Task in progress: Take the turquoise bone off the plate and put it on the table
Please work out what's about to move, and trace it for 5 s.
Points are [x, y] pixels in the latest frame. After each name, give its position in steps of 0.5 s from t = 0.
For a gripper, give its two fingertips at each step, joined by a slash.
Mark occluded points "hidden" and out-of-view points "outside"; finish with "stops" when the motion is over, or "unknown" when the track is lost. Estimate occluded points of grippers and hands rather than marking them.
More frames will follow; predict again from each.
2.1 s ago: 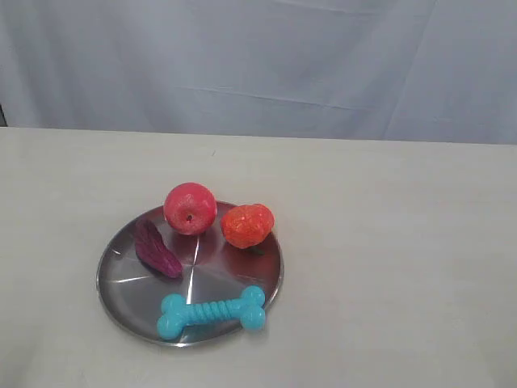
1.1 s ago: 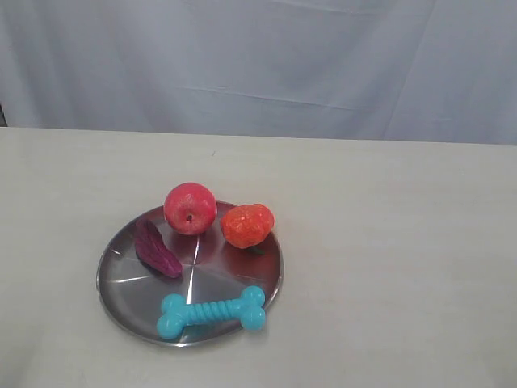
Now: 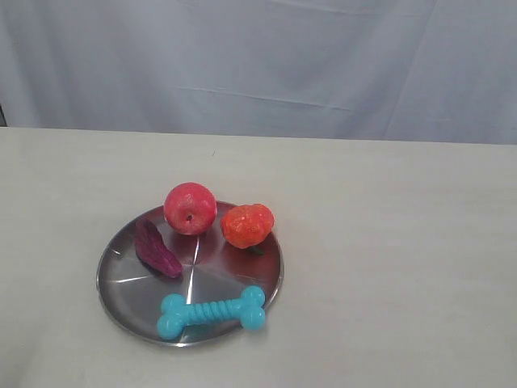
robot's right gripper: outside outside [405, 190]/[405, 189] [250, 215]/[250, 214] [227, 253]/[227, 253] [217, 279]/[217, 279] [214, 298]/[215, 256] [209, 313]/[210, 271] [208, 329]/[210, 287] [206, 331]/[209, 290] [206, 325]/[208, 300]

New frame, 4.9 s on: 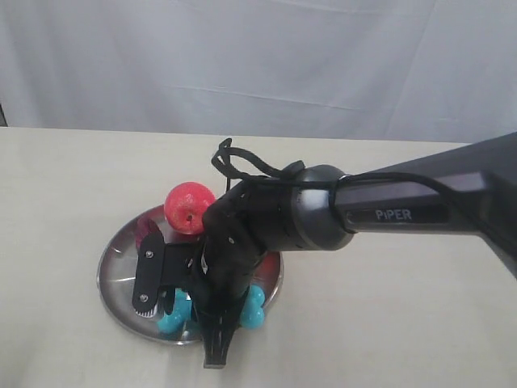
turquoise toy bone: [211, 310] [207, 287] [241, 232] [306, 206] [326, 228] [341, 248] [334, 256] [331, 260] [329, 262] [329, 262] [317, 264]
red apple: [190, 209] [188, 209] [183, 210] stops
robot's right gripper: [207, 325]/[209, 301] [201, 311]/[203, 286] [217, 245]/[229, 220] [314, 186]/[337, 176] [350, 196]/[375, 193] [324, 248]/[345, 246] [319, 255]/[340, 253] [317, 257]/[338, 255] [312, 260]/[333, 257] [312, 260]/[333, 257] [300, 254]/[333, 249]

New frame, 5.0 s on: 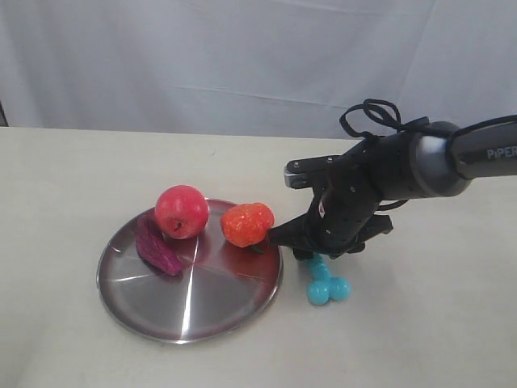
robot's right gripper: [300, 254]/[333, 249] [308, 254]/[342, 248] [362, 224]/[399, 217] [455, 284]/[500, 269] outside [486, 202]/[486, 202] outside outside outside outside outside

